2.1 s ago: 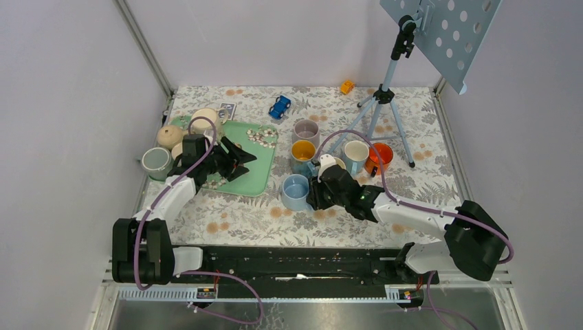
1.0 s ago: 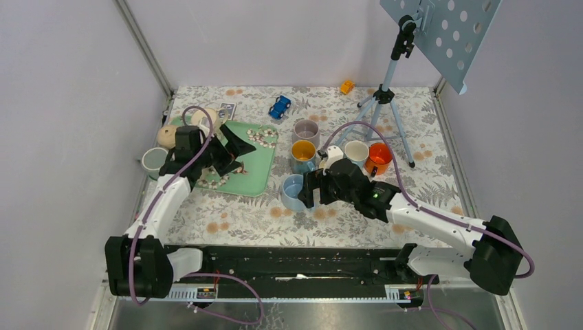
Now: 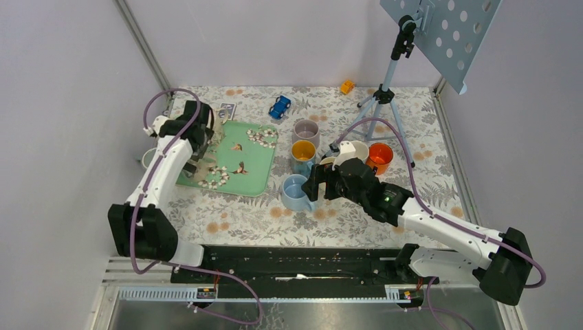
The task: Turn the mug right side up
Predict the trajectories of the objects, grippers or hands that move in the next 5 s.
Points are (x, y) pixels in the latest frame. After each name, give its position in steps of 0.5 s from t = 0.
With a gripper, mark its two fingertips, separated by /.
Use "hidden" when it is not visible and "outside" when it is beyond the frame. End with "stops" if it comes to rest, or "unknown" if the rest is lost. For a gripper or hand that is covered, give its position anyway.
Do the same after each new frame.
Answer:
tall cream mug with blue pattern: (200, 164) (200, 164) (200, 164) (211, 162) (225, 159) (231, 158) (235, 158) (234, 156) (233, 155) (232, 154) (231, 148)
robot's left gripper: (190, 166)/(202, 142) (179, 165)/(189, 142) (181, 167)/(191, 146) (184, 164)/(196, 147) (212, 154)/(232, 145) (220, 154)/(243, 144) (224, 162)/(244, 146) (235, 166)/(247, 155) (241, 160)/(243, 158) (242, 160)/(245, 158) (238, 158)/(240, 155)

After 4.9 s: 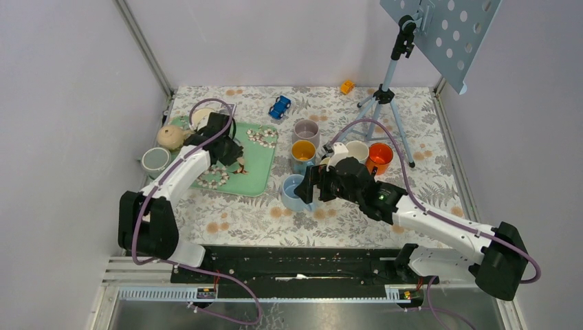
tall cream mug with blue pattern: (229, 152) (241, 129) (258, 120) (262, 116) (267, 111) (270, 108) (273, 108) (279, 110) (297, 114) (320, 117) (346, 141)
robot's left gripper: (238, 158)/(240, 155) (250, 143)/(252, 140) (264, 136)/(265, 133) (272, 129)/(273, 126) (278, 128)/(278, 125) (281, 129)/(281, 127) (281, 129)/(281, 127) (285, 136)/(286, 128) (299, 143)/(301, 134) (322, 148)/(325, 140) (346, 169)/(351, 163)
robot's right gripper: (295, 190)/(316, 185) (284, 166)/(303, 165) (280, 150)/(291, 156) (279, 134)/(284, 143) (279, 128)/(281, 135) (281, 123)/(281, 129) (281, 123)/(281, 126) (289, 122)/(291, 125) (299, 128)/(303, 130) (320, 133)/(324, 134) (345, 154)/(350, 155)

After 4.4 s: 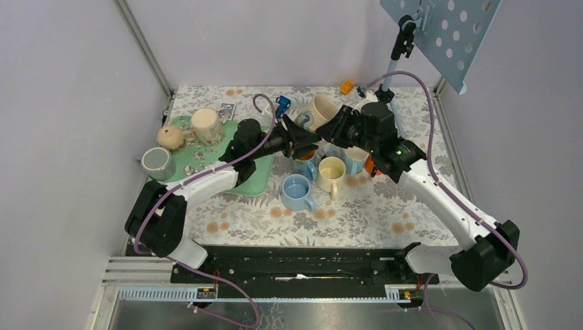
tall cream mug with blue pattern: (317, 114) (342, 138) (367, 162) (386, 180) (390, 188) (391, 191) (391, 191) (390, 191) (387, 191) (384, 191) (383, 189)
robot's left gripper: (318, 145)/(321, 137) (342, 165)/(347, 159) (369, 195)/(375, 190) (381, 212)/(388, 208) (380, 220)/(389, 216) (377, 219)/(387, 217) (376, 219)/(386, 217) (375, 218)/(385, 216) (371, 216)/(382, 214) (362, 213)/(374, 211) (361, 212)/(373, 211)
robot's right gripper: (317, 130)/(321, 132) (340, 149)/(345, 150) (369, 181)/(374, 182) (382, 199)/(388, 200) (385, 208)/(390, 210) (383, 208)/(388, 210) (382, 208)/(387, 210) (381, 207)/(386, 209) (379, 206)/(384, 208) stops

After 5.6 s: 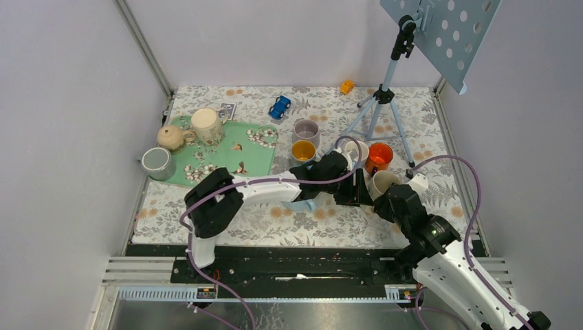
tall cream mug with blue pattern: (382, 188) (380, 186) (380, 183) (382, 178) (384, 174) stops
robot's left gripper: (360, 204)/(373, 203) (351, 194)/(363, 193) (335, 181)/(347, 178) (316, 174)/(327, 170) (309, 172)/(320, 168) (305, 171)/(316, 167) (304, 171)/(316, 167) (297, 170)/(313, 165) (270, 165)/(292, 157) (221, 146)/(244, 130) (188, 119)/(206, 100)
robot's right gripper: (375, 201)/(380, 204) (374, 198)/(379, 200) (375, 194)/(380, 197) (375, 188)/(380, 190) (381, 186)/(386, 188) (382, 183)/(388, 186) (376, 181)/(395, 190) (371, 176)/(396, 187) (356, 178)/(379, 186) (342, 176)/(364, 181) (339, 175)/(360, 178)

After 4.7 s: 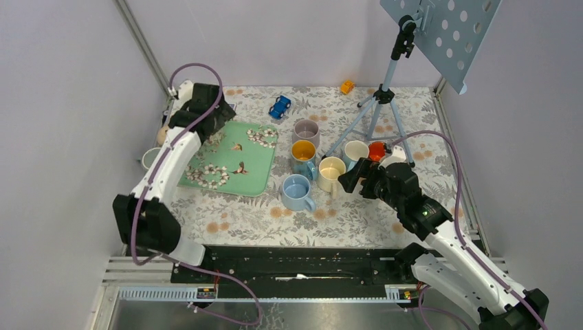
cream mug with faint floral print: (208, 127) (208, 127) (208, 127) (216, 127) (230, 128) (242, 129) (243, 129) (244, 129) (244, 131) (243, 133) (240, 140)
robot's left gripper: (206, 133)/(227, 115) (185, 114)/(203, 96) (183, 113)/(199, 96) (194, 118)/(210, 101) (214, 117)/(232, 103) (232, 122)/(252, 111) (237, 107)/(260, 102) (236, 107)/(259, 103) (254, 100)/(276, 93) (259, 110)/(280, 102) (257, 127)/(278, 120)
robot's right gripper: (339, 177)/(361, 181) (339, 176)/(361, 178) (342, 180)/(363, 181) (342, 180)/(364, 181) (343, 180)/(364, 182) (343, 181)/(364, 183) (343, 182)/(364, 184) (342, 184)/(364, 187) (342, 185)/(364, 187) (344, 187)/(365, 190) (344, 189)/(365, 193)

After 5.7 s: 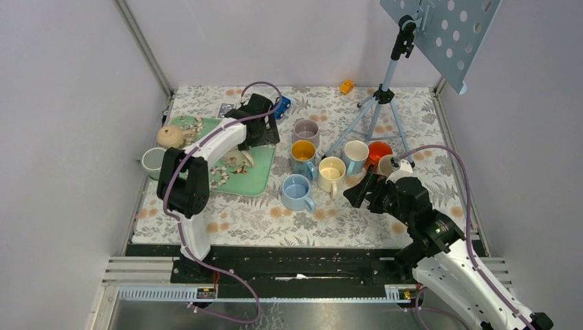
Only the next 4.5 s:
cream mug with faint floral print: (238, 151) (236, 153) (234, 154) (233, 154) (232, 154) (232, 154) (232, 153) (233, 151) (241, 140) (252, 128)
robot's left gripper: (249, 148)/(273, 143) (239, 155)/(263, 149) (229, 162)/(254, 154) (225, 168)/(247, 159) (230, 166)/(240, 161) (233, 165)/(240, 161) (235, 164)/(239, 162) (235, 161)/(239, 159) (239, 153)/(242, 151) (254, 141)/(257, 139)
robot's right gripper: (344, 192)/(365, 195) (342, 194)/(363, 197) (340, 195)/(360, 198) (339, 196)/(359, 199) (339, 195)/(359, 198) (339, 195)/(359, 198) (339, 195)/(359, 197) (339, 195)/(359, 197) (337, 193)/(356, 197) (326, 184)/(342, 188)

